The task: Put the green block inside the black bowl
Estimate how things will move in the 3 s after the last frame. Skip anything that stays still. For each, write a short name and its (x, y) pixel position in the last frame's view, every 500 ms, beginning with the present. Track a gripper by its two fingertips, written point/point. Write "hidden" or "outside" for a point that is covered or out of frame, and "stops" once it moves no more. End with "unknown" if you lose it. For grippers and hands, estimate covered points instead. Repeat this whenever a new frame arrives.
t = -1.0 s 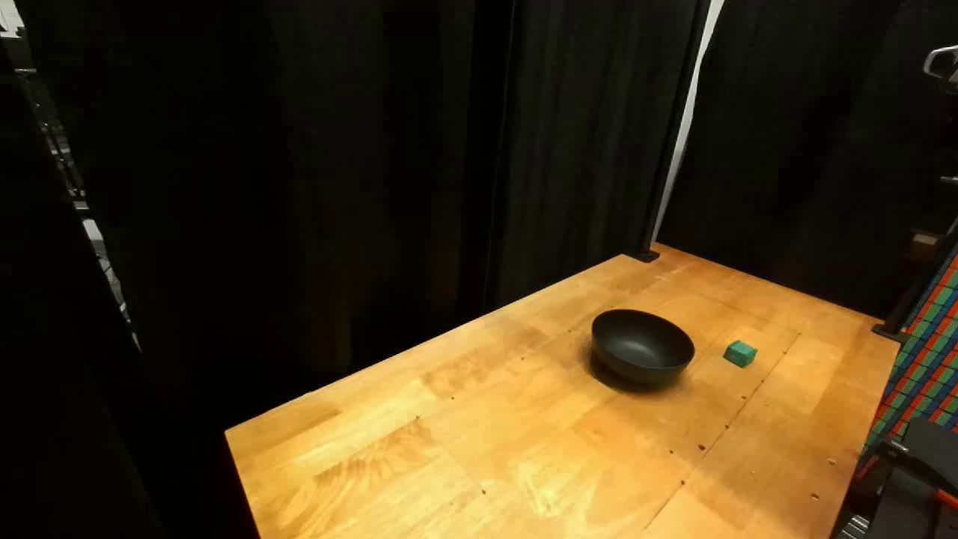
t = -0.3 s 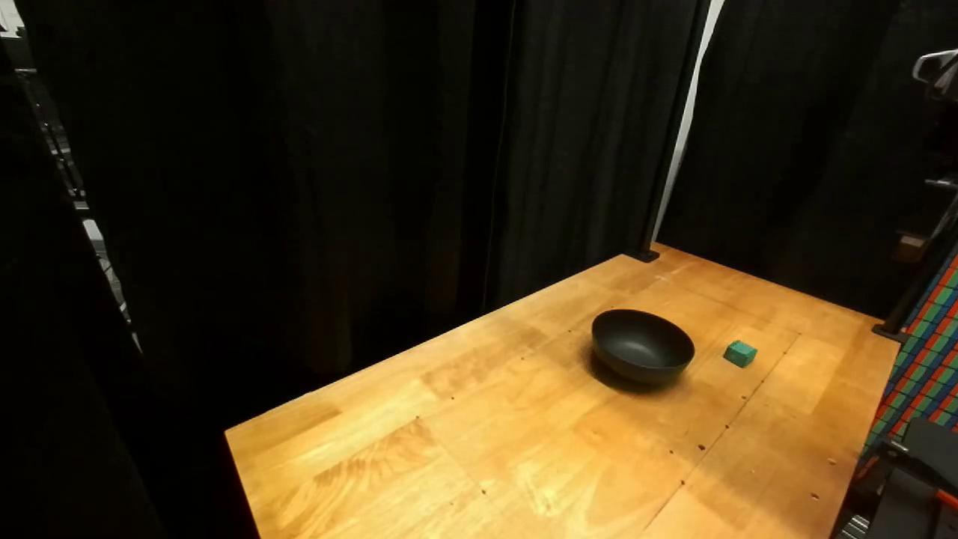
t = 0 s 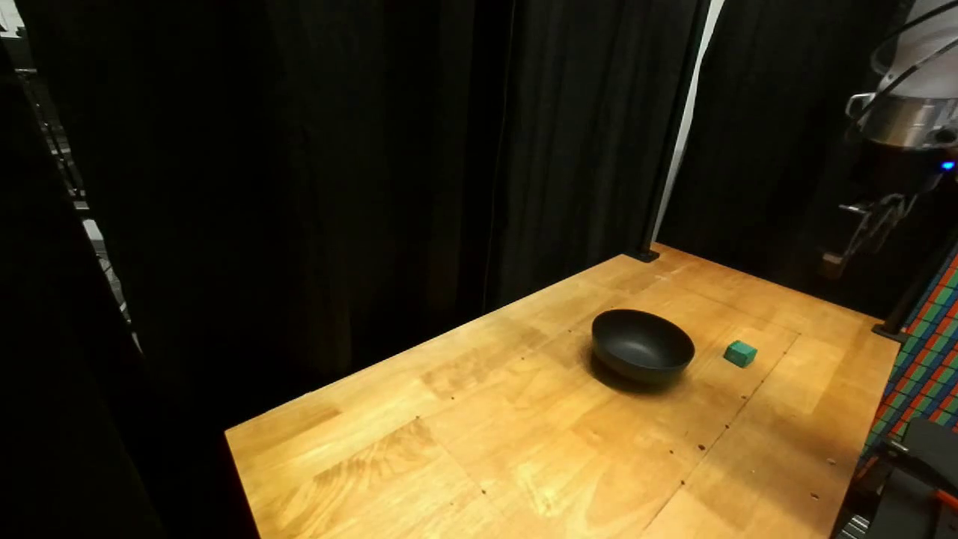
green block: (739, 353) (739, 353) (739, 353) (738, 353) (735, 345) (729, 308) (689, 317)
gripper: (867, 249)/(832, 274) (797, 297)/(760, 316) (779, 330)/(740, 344) (761, 359)/(728, 367) (745, 357)/(725, 362) (739, 312)/(719, 316) (698, 332)/(675, 331)

